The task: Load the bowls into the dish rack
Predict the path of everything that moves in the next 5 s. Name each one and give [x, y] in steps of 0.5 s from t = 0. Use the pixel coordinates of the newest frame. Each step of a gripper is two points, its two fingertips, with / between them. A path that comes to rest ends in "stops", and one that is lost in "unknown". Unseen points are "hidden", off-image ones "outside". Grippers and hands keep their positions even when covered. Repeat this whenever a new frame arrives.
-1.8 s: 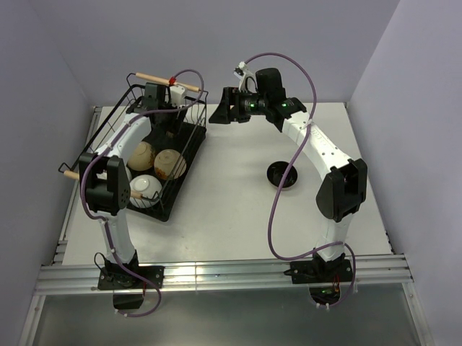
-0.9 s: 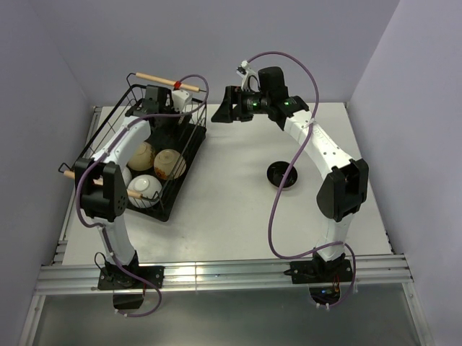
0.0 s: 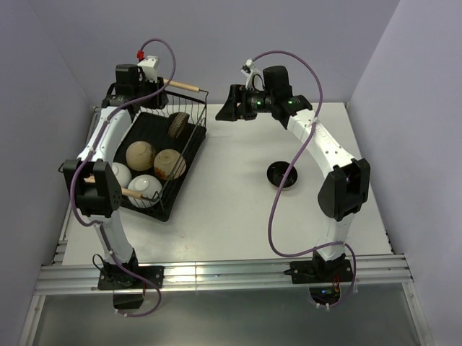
dark bowl with patterned rim: [178, 125] [181, 132] [183, 137] [183, 137] [183, 137] [183, 137] [184, 134] [186, 131] [185, 128] stops
robot's left gripper: [160, 99]/[168, 101] [174, 110]/[182, 112] [177, 119]/[189, 124] [166, 111]/[182, 117] [156, 138]/[172, 146] [161, 122]/[172, 138] [170, 131]/[181, 147] [169, 131]/[179, 144] [164, 122]/[176, 137] [172, 121]/[180, 141] [175, 121]/[177, 141]
robot's right gripper: [216, 117]/[229, 117] [217, 119]/[229, 118] [217, 118]/[230, 118] [232, 122]/[246, 121] [239, 127]/[254, 127] [243, 128]/[257, 127] [244, 127]/[258, 127] [245, 127]/[260, 127] [246, 129]/[261, 129] stops

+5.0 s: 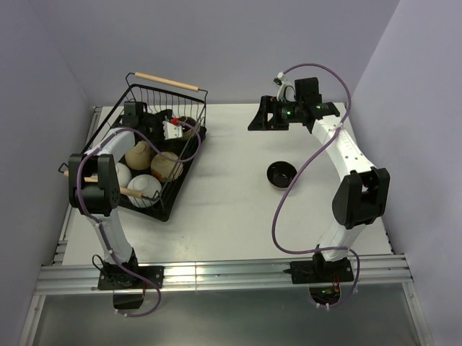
tan bowl with black interior: [282, 175] [282, 175] [282, 175] [282, 175] [282, 175] [282, 175] [282, 175] [282, 175] [280, 172] [273, 134] [242, 88]
robot's left gripper: [175, 121]/[177, 141] [179, 121]/[179, 142] [180, 121]/[180, 140] [180, 121]/[178, 138] [178, 118]/[174, 140] [170, 95]/[173, 120] [141, 82]/[163, 97] [138, 121]/[161, 129] [137, 132]/[161, 137] [136, 122]/[160, 127] [143, 93]/[160, 96]
robot's right gripper: [249, 128]/[263, 128] [249, 130]/[263, 131] [250, 130]/[264, 131] [250, 130]/[264, 131] [250, 130]/[264, 131] [254, 131]/[268, 132] [276, 150]/[296, 147] [285, 169]/[301, 168] [289, 177]/[292, 177] [282, 158]/[283, 158] [252, 86]/[253, 86]

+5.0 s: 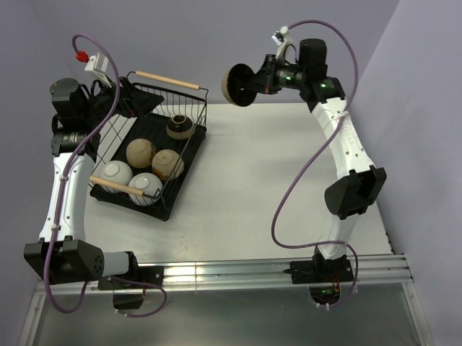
tan bowl with black interior: [239, 85] [192, 104] [188, 105] [180, 110] [178, 112] [177, 112] [171, 112] [155, 112] [141, 114] [141, 116] [144, 120]
robot's left gripper: [146, 94]/[162, 96] [159, 106]/[169, 104] [165, 112]/[176, 108] [172, 118]/[181, 113] [172, 116]/[179, 112] [171, 116]/[178, 111] [166, 118]/[172, 111] [145, 115]/[154, 106] [132, 120]/[144, 111] [131, 118]/[146, 112] [130, 114]/[148, 115]
robot's right gripper: [243, 86]/[244, 86] [197, 107]/[198, 107] [190, 107]/[191, 107] [180, 117]/[181, 118] [180, 115]/[182, 115] [179, 114]/[183, 114] [174, 115]/[185, 115] [175, 113]/[187, 114] [181, 114]/[193, 116] stops

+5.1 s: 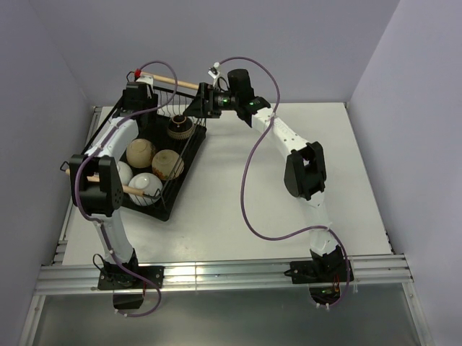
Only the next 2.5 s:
tan bowl with black interior: [145, 121] [149, 125] [149, 126] [149, 128] stops
robot's left gripper: [130, 113]/[148, 115] [130, 115]/[147, 121] [131, 114]/[153, 122] [138, 115]/[160, 124] [143, 118]/[165, 127] [150, 100]/[173, 105]
robot's right gripper: [184, 114]/[195, 116] [185, 114]/[197, 116] [186, 114]/[197, 116] [187, 114]/[198, 116] [188, 115]/[199, 116] [211, 110]/[226, 107]

